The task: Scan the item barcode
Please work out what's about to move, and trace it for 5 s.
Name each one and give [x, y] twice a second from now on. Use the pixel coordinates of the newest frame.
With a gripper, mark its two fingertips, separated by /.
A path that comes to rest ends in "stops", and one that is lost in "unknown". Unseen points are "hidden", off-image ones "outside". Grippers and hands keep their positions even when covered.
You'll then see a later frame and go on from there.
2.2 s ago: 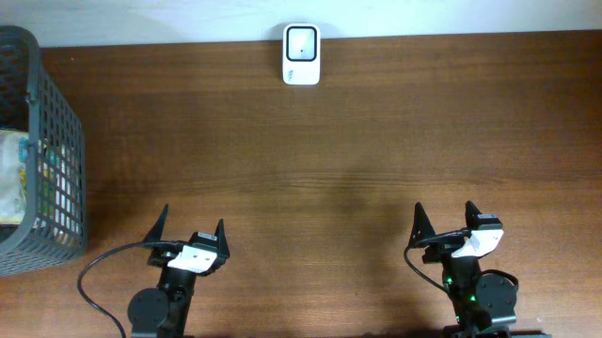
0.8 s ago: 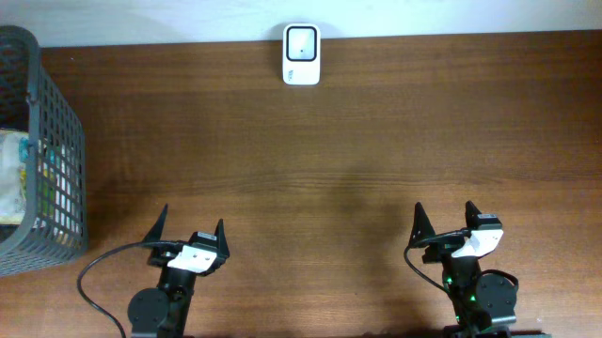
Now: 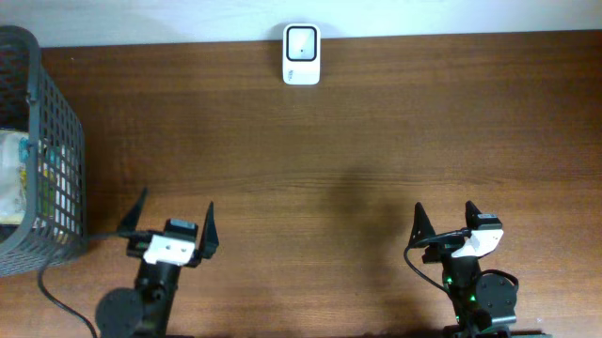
green snack pouch: [47, 191] hidden hidden [47, 191] [47, 191] [47, 191] [138, 172] [230, 154] [281, 153] [306, 163] [306, 163]
robot's left gripper: [148, 191]/[207, 205] [172, 91]/[226, 121] [163, 76]/[216, 91] outside [3, 221]/[40, 192] [36, 216]/[46, 208] outside [195, 123]/[203, 121] [296, 171]/[317, 171] [68, 75]/[124, 47] outside

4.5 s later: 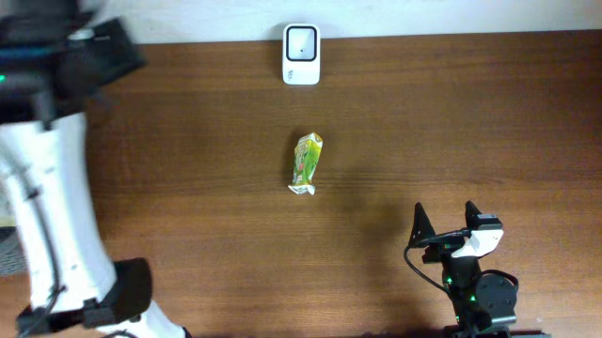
pale yellow snack bag: [11, 179] [11, 179] [11, 179] hidden hidden hidden [185, 115] [275, 153] stops
robot's left gripper: [68, 75]/[124, 47] outside outside/[20, 151] outside/[28, 152] [3, 172]/[16, 170] outside [172, 92]/[172, 92] [271, 142]/[299, 137] [33, 46]/[94, 17] outside/[19, 135] [22, 179]/[57, 164]

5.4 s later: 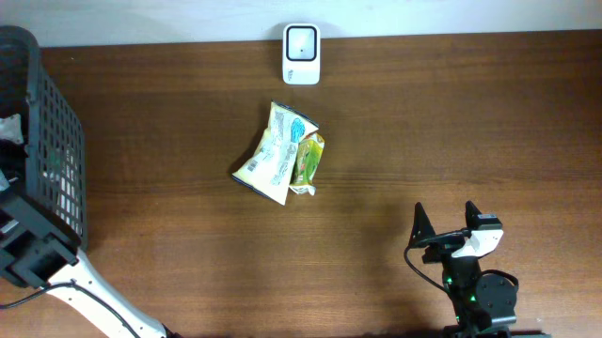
green snack pouch: [308, 163] [308, 163] [313, 164] [324, 164] stops
pale yellow snack bag: [277, 153] [277, 153] [281, 154] [291, 156] stops
small teal tissue pack: [53, 162] [166, 130] [235, 130] [253, 166] stops
white tube with gold cap: [66, 195] [66, 195] [66, 195] [66, 195] [66, 195] [66, 195] [65, 196] [52, 199] [43, 191] [29, 102] [219, 149]
robot's left gripper: [46, 166]/[47, 166] [56, 68]/[57, 67] [233, 146]/[233, 146] [236, 173]/[259, 172] [25, 93]/[77, 69] outside/[22, 159] [32, 202]/[67, 186] [39, 209]/[52, 202] [46, 210]/[48, 209] [14, 60]/[17, 58] [218, 147]/[220, 146]

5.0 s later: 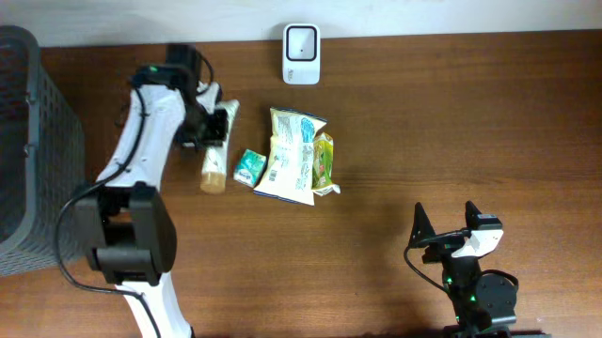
green snack pouch: [324, 164] [324, 164] [324, 164] [324, 164] [327, 165] [343, 168] [359, 171] [382, 179] [389, 175] [383, 168] [377, 164]
white tube with gold cap: [218, 147] [229, 171] stops
robot's left gripper: [216, 142]/[218, 142] [208, 148]/[246, 144] [102, 86]/[161, 74] [65, 103]/[122, 93] stops
robot's right gripper: [418, 204]/[465, 202] [419, 204]/[465, 202] [421, 203]/[470, 201] [405, 208]/[452, 196] [359, 146]/[393, 144] [314, 183]/[331, 186] [365, 173]/[367, 174] [383, 189]/[400, 188] [363, 206]/[377, 203] [391, 154]/[404, 159] [338, 158]/[373, 172]

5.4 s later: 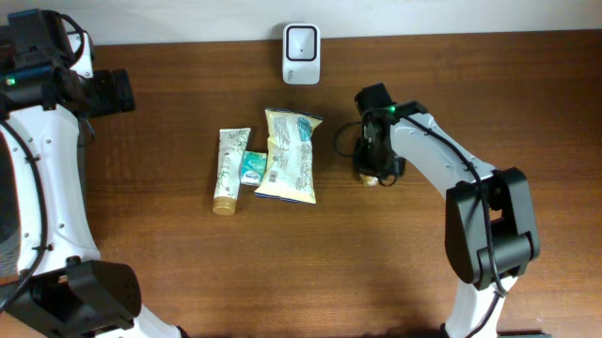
green snack pouch: [372, 161] [390, 153] [371, 169] [364, 163] [364, 163] [332, 124] [332, 115] [312, 29] [313, 36] [320, 24] [387, 61]
robot's right gripper: [369, 171]/[369, 171] [388, 179]/[390, 177] [344, 172]/[372, 161] [356, 184]/[382, 174] [366, 179]/[367, 179] [332, 149]/[332, 149] [331, 141]/[331, 141] [331, 35]/[331, 34] [328, 47]/[329, 46] [330, 28]/[330, 28] [402, 97]/[402, 96]

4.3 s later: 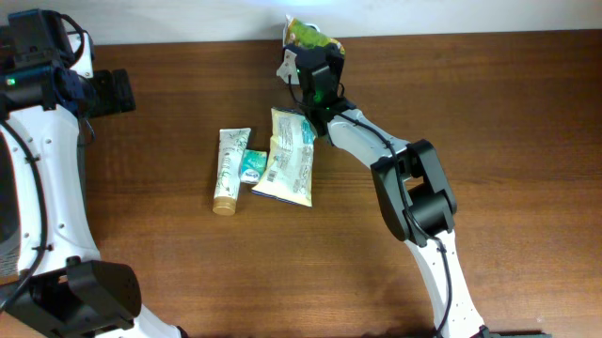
green snack pouch: [313, 38] [331, 2] [471, 149] [519, 183] [525, 183] stops
pale yellow snack bag: [290, 157] [290, 157] [290, 157] [290, 157] [290, 157] [286, 156] [280, 152] [331, 103] [367, 45] [301, 11] [293, 24]
small teal tissue pack: [253, 166] [253, 166] [253, 166] [253, 166] [253, 166] [252, 167] [245, 174] stops
robot's right gripper: [329, 43]/[329, 43] [362, 30]/[363, 29] [459, 157]/[460, 157] [497, 181]/[518, 200] [352, 127]/[391, 138] [277, 160]/[306, 167] [278, 167]/[278, 167] [368, 78]/[368, 78] [370, 69]/[370, 69] [313, 20]/[313, 20] [309, 14]/[309, 14]

